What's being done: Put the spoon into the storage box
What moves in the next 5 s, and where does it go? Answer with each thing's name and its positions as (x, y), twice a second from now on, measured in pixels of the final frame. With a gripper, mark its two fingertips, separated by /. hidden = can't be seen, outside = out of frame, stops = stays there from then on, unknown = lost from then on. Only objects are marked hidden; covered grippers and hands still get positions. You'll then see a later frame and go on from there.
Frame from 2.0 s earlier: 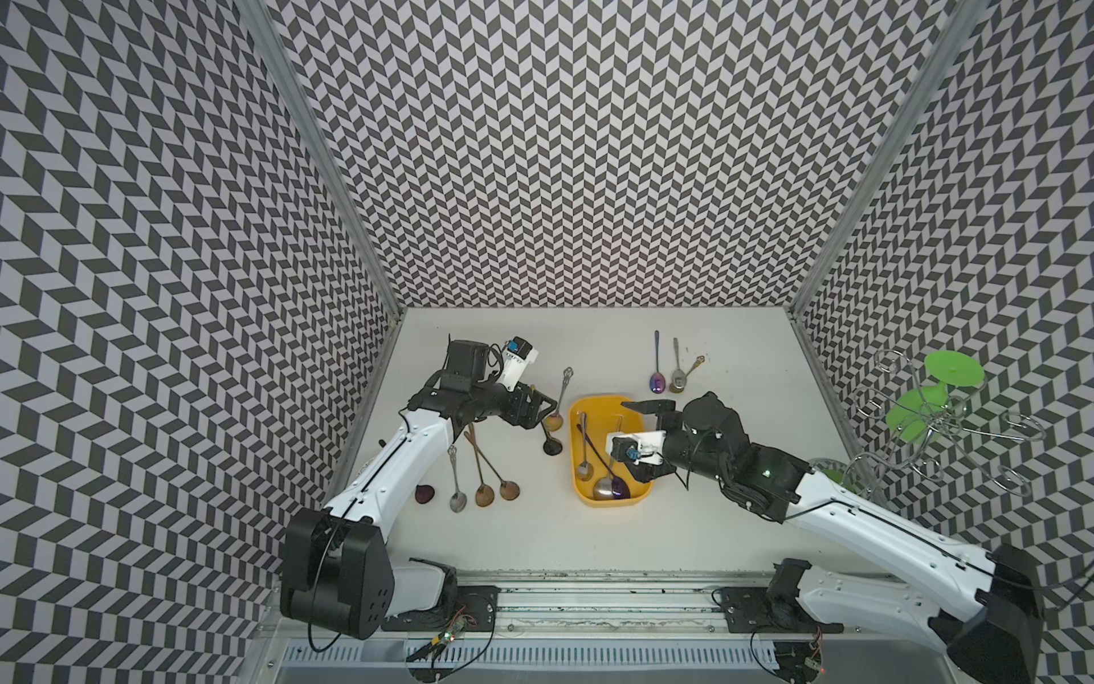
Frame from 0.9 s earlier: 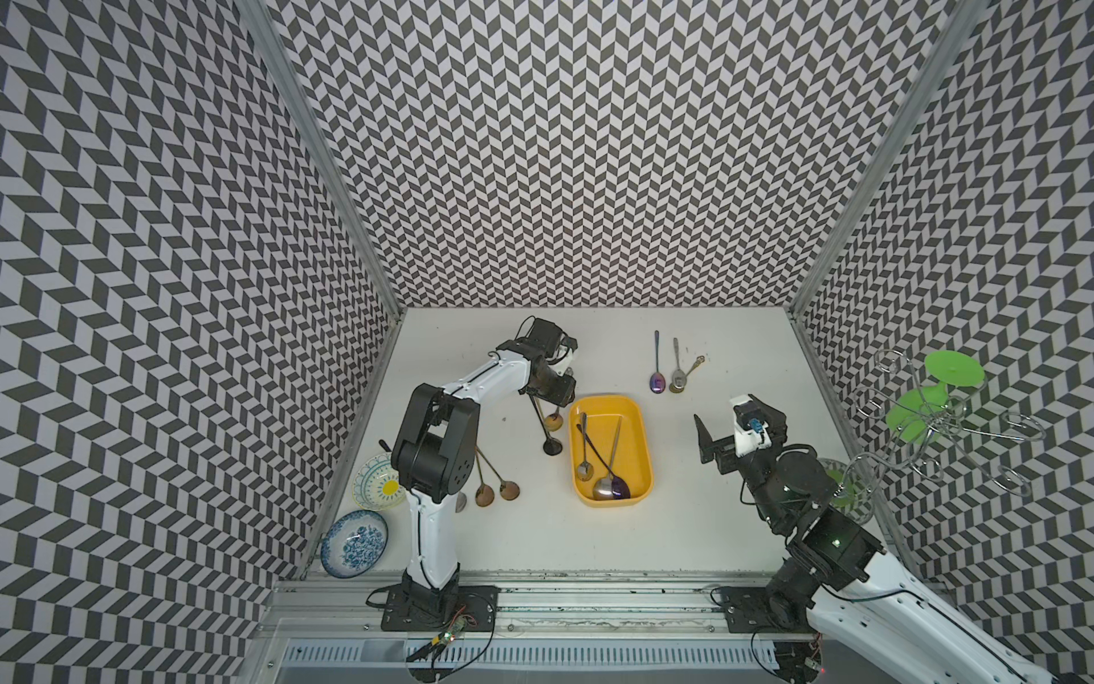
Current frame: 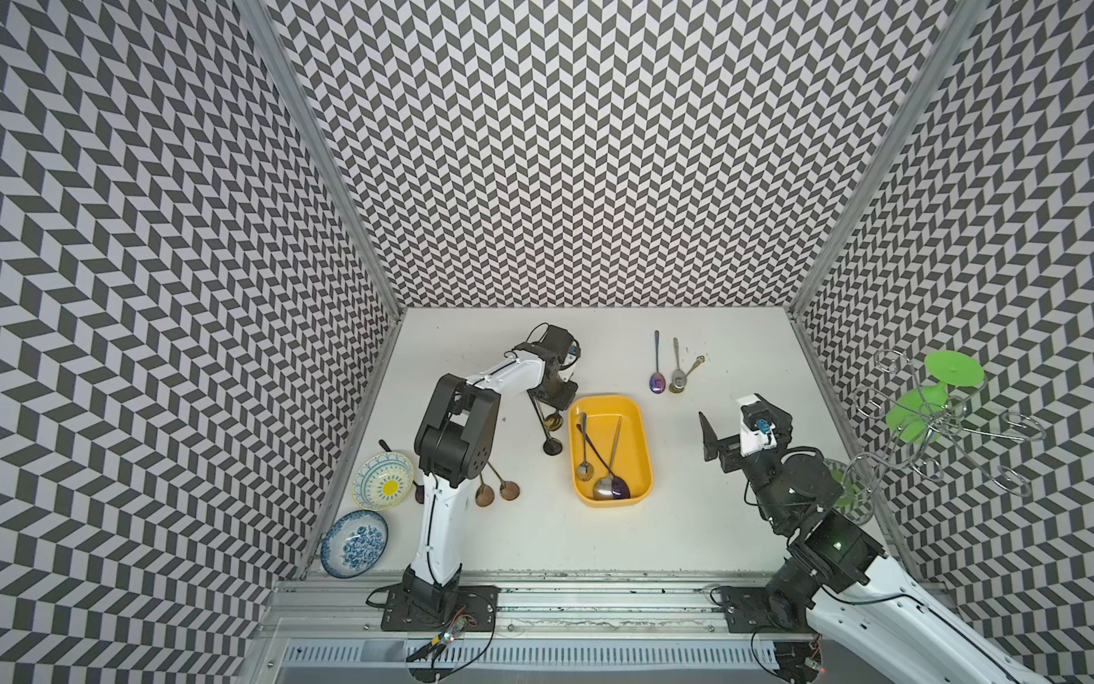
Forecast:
ornate spoon with gold bowl: (559, 402) (559, 400) (563, 400) (573, 410) (581, 429) (595, 446) (612, 457) stops
robot's left gripper: (557, 400)/(568, 404) (560, 399)/(562, 400) (564, 389)/(565, 390) (576, 413)/(577, 413) (586, 427)/(587, 427) (586, 441)/(594, 436) (579, 430)/(589, 421) (562, 413)/(580, 408) (534, 400)/(557, 404) (509, 401)/(537, 408) (501, 403)/(531, 412)
robot's right gripper: (700, 414)/(751, 398) (700, 412)/(752, 397) (701, 412)/(753, 397) (701, 412)/(753, 397) (701, 413)/(753, 397) (702, 412)/(754, 397) (701, 413)/(753, 397) (684, 397)/(733, 382) (660, 362)/(706, 354) (646, 343)/(687, 342) (636, 339)/(671, 342)

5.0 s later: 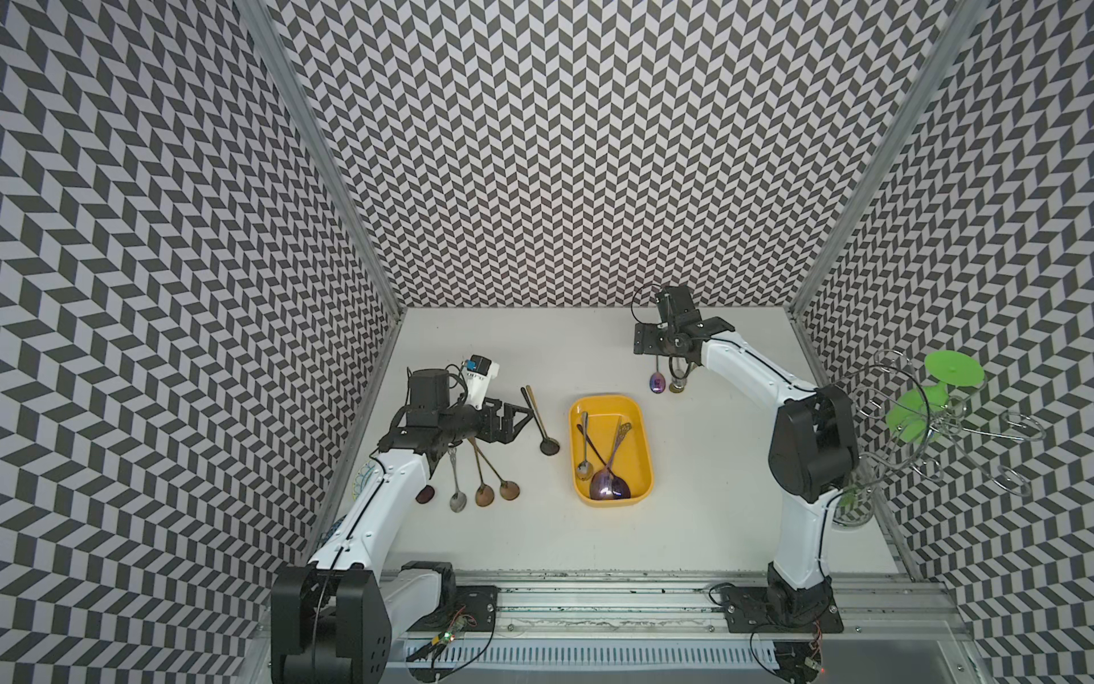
iridescent purple spoon: (656, 366) (656, 366) (656, 366) (658, 367) (659, 372) (656, 381) (646, 412) (639, 441) (626, 457) stops
robot's left gripper: (501, 403)/(531, 412) (499, 403)/(530, 412) (498, 403)/(529, 411) (496, 402)/(528, 411) (496, 402)/(528, 411) (495, 401)/(528, 410) (498, 401)/(529, 414) (498, 403)/(528, 419) (489, 415)/(517, 438) (472, 434)/(498, 459) (459, 452)/(486, 473)
robot's right gripper: (636, 339)/(671, 342) (639, 348)/(664, 351) (648, 358)/(661, 360) (656, 360)/(657, 360) (657, 366)/(658, 366) (652, 367)/(653, 367) (644, 401)/(645, 401) (634, 431)/(635, 431) (625, 433)/(639, 433) (642, 408)/(665, 409) (686, 396)/(721, 397)

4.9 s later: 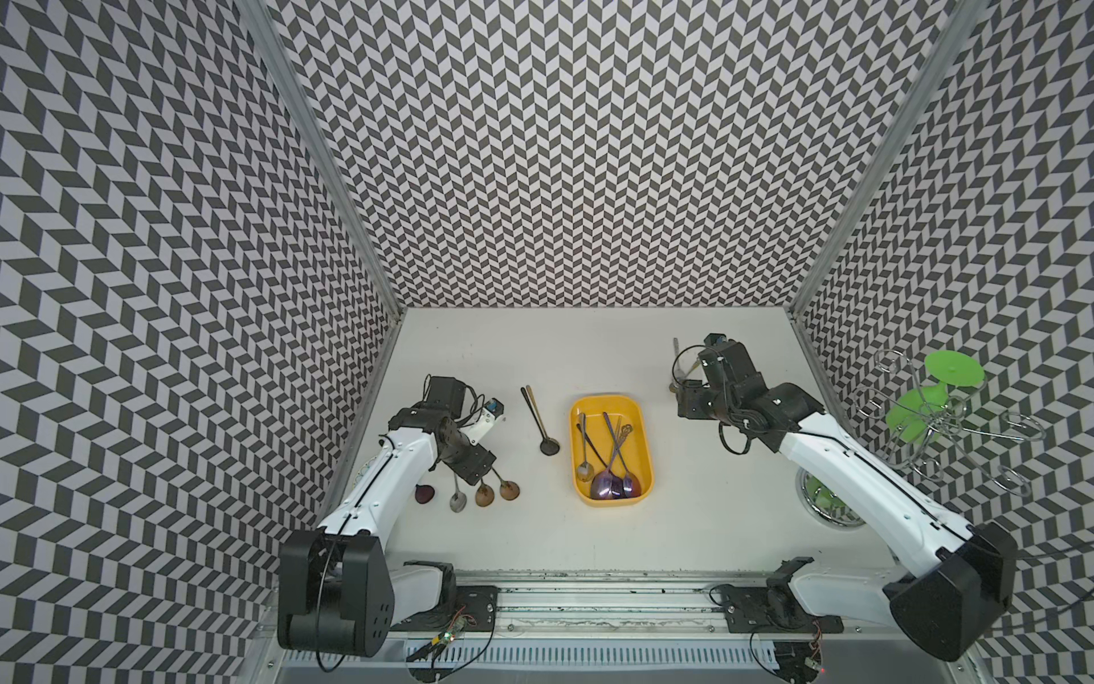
silver spoon: (456, 482) (456, 482) (456, 482) (451, 484) (463, 467) (479, 437) (539, 430) (583, 439) (592, 450) stops
robot's left gripper: (461, 447)/(488, 470) (444, 462)/(471, 475) (440, 478)/(460, 483) (454, 480)/(455, 480) (466, 464)/(467, 464) (479, 434)/(480, 434) (543, 423)/(543, 423) (590, 439)/(590, 439) (588, 435)/(597, 432) (577, 427)/(592, 426) (542, 426)/(568, 427)
robot's right gripper: (678, 394)/(709, 394) (710, 403)/(758, 402) (718, 403)/(769, 402) (719, 402)/(770, 400) (719, 400)/(771, 399) (721, 401)/(772, 400) (722, 403)/(773, 402) (722, 403)/(773, 402) (722, 403)/(773, 402) (719, 404)/(770, 403) (690, 382)/(738, 381)

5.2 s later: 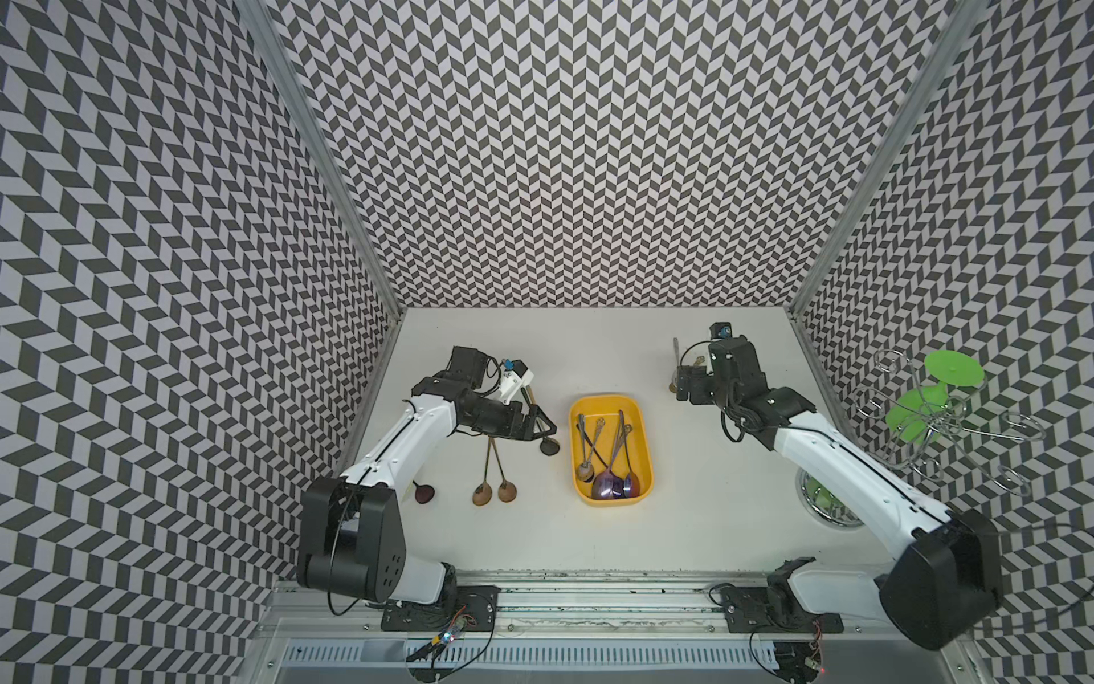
silver spoon: (677, 364) (677, 364) (677, 364) (677, 364) (677, 365) (679, 371) (678, 384) (659, 413) (638, 434) (627, 446) (624, 456)
robot's left gripper: (527, 428)/(555, 430) (494, 414)/(525, 415) (481, 409)/(515, 411) (479, 408)/(514, 411) (479, 408)/(514, 411) (479, 408)/(513, 411) (476, 407)/(511, 416) (471, 434)/(503, 455) (464, 462)/(493, 485) (460, 467)/(488, 490) (466, 468)/(481, 482)
robot's right gripper: (680, 374)/(724, 373) (667, 350)/(705, 350) (663, 348)/(691, 350) (671, 358)/(687, 359) (676, 358)/(677, 358) (678, 366)/(679, 366) (672, 376)/(673, 376) (655, 402)/(656, 402) (628, 427)/(629, 427) (613, 425)/(631, 426) (640, 399)/(661, 401)

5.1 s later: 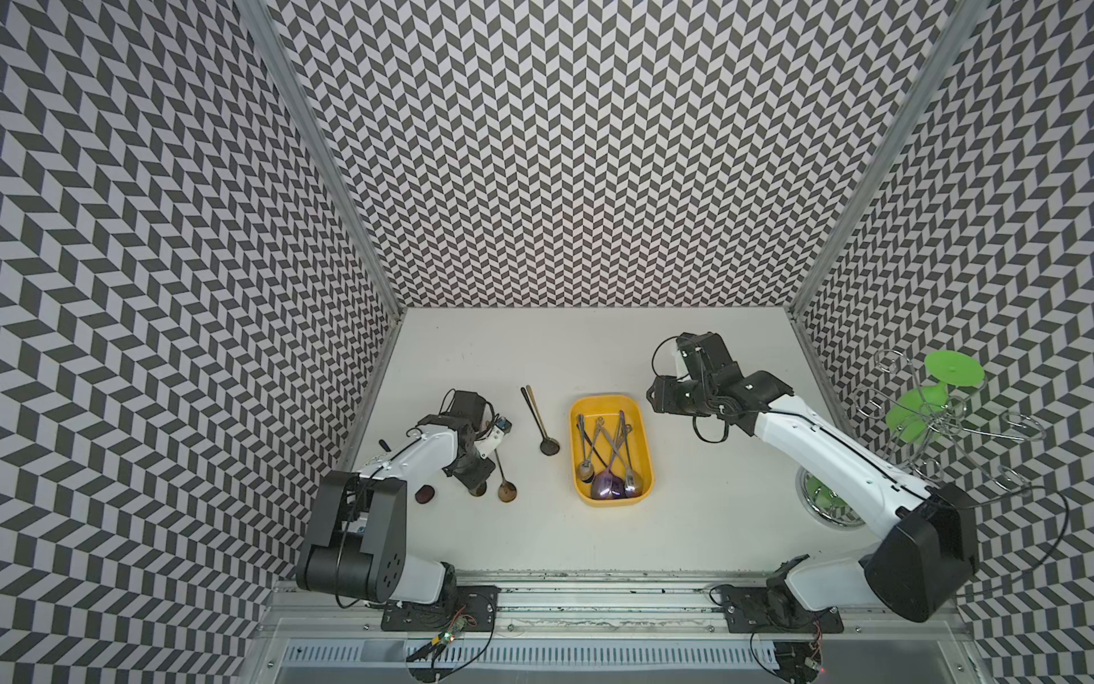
long copper spoon: (482, 462) (474, 458) (472, 457) (472, 457) (474, 456) (477, 449) (490, 427) (533, 403) (568, 422) (584, 442) (591, 460)
robot's left gripper: (466, 469)/(480, 481) (467, 471)/(467, 472) (464, 456)/(472, 462) (463, 448)/(479, 457) (472, 457)/(479, 460) (475, 458)/(476, 458) (491, 424)/(492, 425) (537, 402)/(537, 402) (567, 432)/(567, 432) (589, 439)/(590, 438) (586, 430)/(597, 421)
robot's right gripper: (647, 395)/(668, 398) (661, 393)/(683, 396) (666, 394)/(688, 397) (668, 393)/(690, 396) (672, 391)/(695, 393) (678, 387)/(712, 390) (702, 388)/(748, 388) (710, 391)/(758, 391) (714, 394)/(763, 394) (715, 393)/(764, 393) (708, 395)/(755, 395)

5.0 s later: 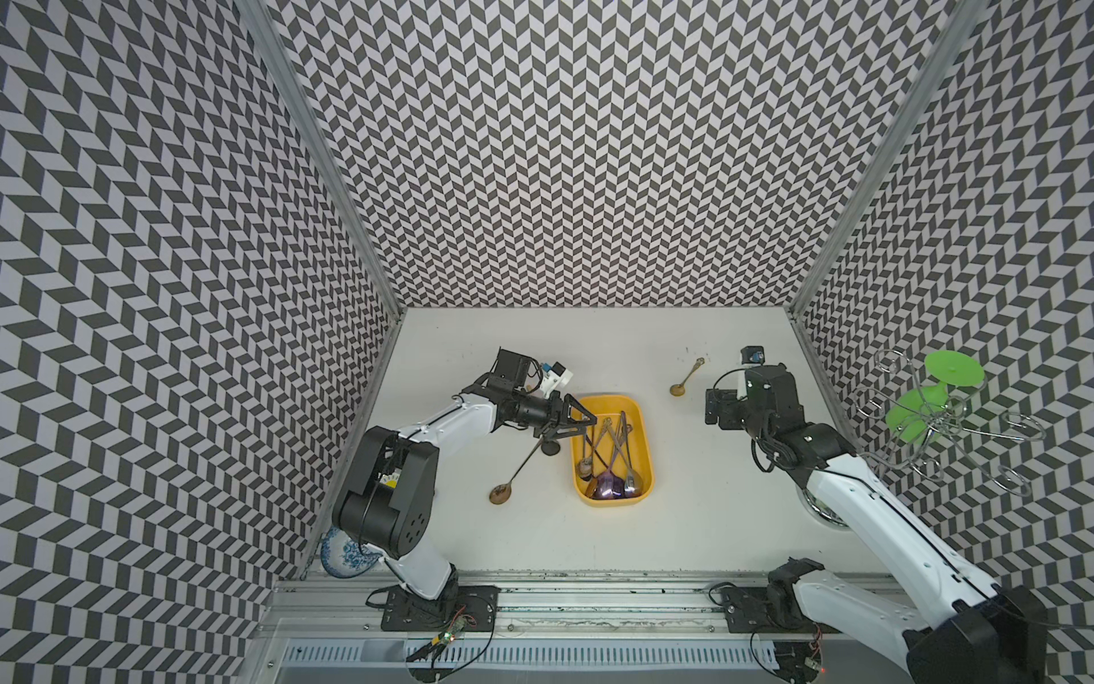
small gold spoon: (686, 378) (686, 378) (686, 378) (686, 378) (686, 378) (686, 377) (681, 376) (667, 384) (645, 408) (632, 435) (631, 450)
robot's left gripper: (585, 429)/(596, 420) (562, 414)/(579, 403) (528, 398)/(552, 392) (497, 392)/(529, 391) (486, 394)/(521, 397) (484, 394)/(519, 397) (484, 393)/(518, 398) (500, 402)/(531, 425) (493, 428)/(522, 455) (496, 444)/(523, 471) (503, 461)/(522, 481)
robot's right gripper: (708, 394)/(754, 394) (692, 386)/(734, 392) (679, 376)/(717, 387) (673, 373)/(700, 382) (675, 375)/(693, 380) (683, 373)/(685, 373) (680, 379)/(681, 379) (662, 373)/(663, 373) (644, 395)/(644, 395) (627, 419)/(639, 420) (652, 385)/(681, 387)

